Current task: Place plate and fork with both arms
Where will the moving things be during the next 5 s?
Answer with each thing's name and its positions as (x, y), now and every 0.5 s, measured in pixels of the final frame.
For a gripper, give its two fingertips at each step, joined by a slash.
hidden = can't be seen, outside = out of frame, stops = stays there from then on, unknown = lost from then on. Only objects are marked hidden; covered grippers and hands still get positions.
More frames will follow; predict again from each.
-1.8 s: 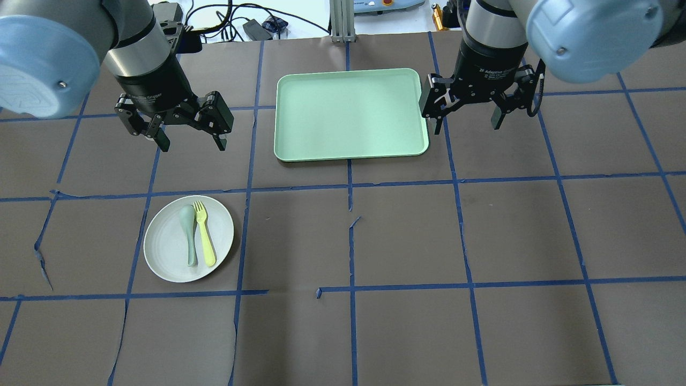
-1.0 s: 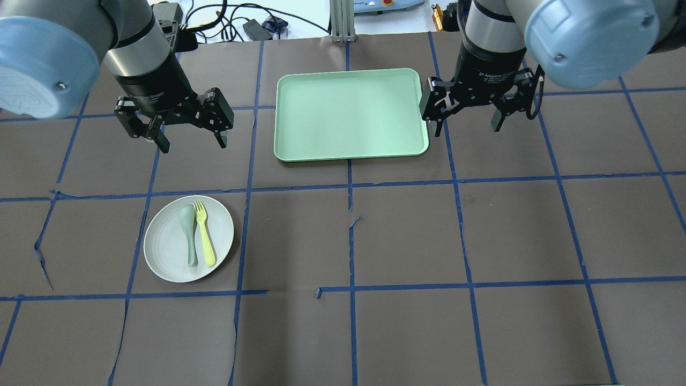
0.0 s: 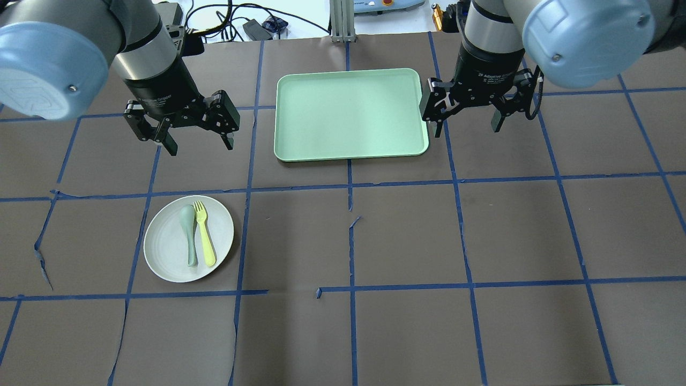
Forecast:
white round plate: (189, 238) (189, 238) (189, 238) (189, 238) (189, 238) (189, 238) (187, 237) (182, 226) (195, 194) (257, 152) (313, 115)
yellow fork: (205, 234) (205, 234) (205, 234) (205, 234) (205, 234) (205, 234) (203, 233) (199, 221) (213, 191) (271, 149) (325, 114)
pale green spoon: (190, 234) (190, 234) (190, 234) (190, 234) (190, 234) (190, 234) (188, 234) (184, 224) (197, 194) (258, 153) (314, 119)
robot's left gripper: (178, 152)/(230, 147) (179, 154)/(230, 149) (175, 154)/(226, 149) (139, 164)/(187, 157) (110, 203)/(150, 190) (127, 234)/(158, 221) (140, 246)/(165, 237) (145, 242)/(149, 241) (133, 198)/(135, 198) (208, 147)/(209, 146) (281, 123)/(283, 123)

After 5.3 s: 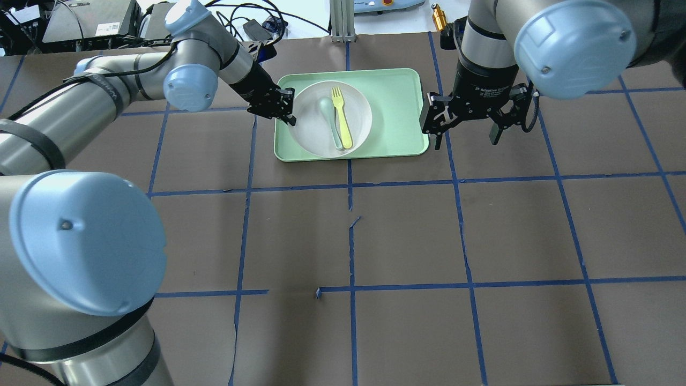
white round plate: (329, 119) (351, 117) stops
yellow fork: (342, 117) (362, 116) stops
pale green spoon: (330, 122) (351, 122) stops
robot's left gripper: (307, 122)/(308, 122) (316, 119)/(317, 119) (313, 115)/(325, 114) (253, 95)/(287, 96) (184, 107)/(222, 106) (162, 127)/(202, 124) (162, 132)/(201, 129) (161, 132)/(200, 129) (156, 132)/(195, 128) (149, 132)/(187, 129) (146, 130)/(185, 128)
robot's right gripper: (438, 145)/(490, 141) (438, 145)/(490, 141) (436, 138)/(487, 133) (419, 103)/(464, 100) (393, 97)/(417, 96) (370, 110)/(391, 110) (366, 119)/(384, 119) (365, 122)/(384, 122) (364, 124)/(384, 124) (361, 127)/(382, 127) (367, 128)/(376, 128)

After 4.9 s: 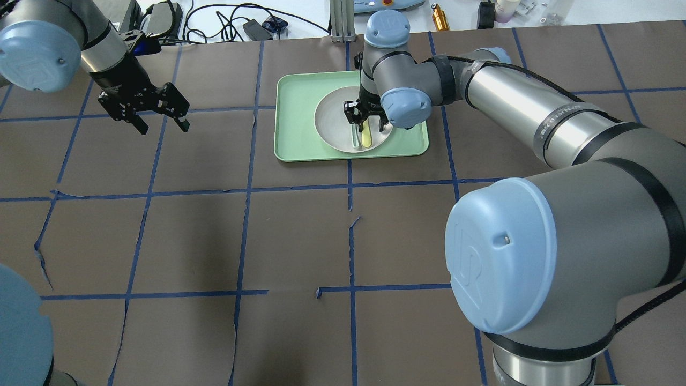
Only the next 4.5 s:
yellow fork: (366, 120) (370, 112) (390, 97) (400, 99) (398, 108) stops
robot's left gripper: (147, 130)/(185, 128) (144, 128)/(183, 126) (144, 127)/(183, 125) (147, 126)/(187, 124) (147, 125)/(187, 123) (147, 119)/(191, 116) (176, 130)/(226, 127) (190, 144)/(241, 140) stops
robot's right gripper: (365, 128)/(378, 128) (370, 124)/(373, 124) (386, 106)/(390, 106) (405, 112)/(408, 112) (401, 114)/(420, 113) (414, 107)/(454, 101) (437, 105)/(486, 97) (435, 111)/(488, 105) (431, 120)/(484, 115) (434, 122)/(489, 118)

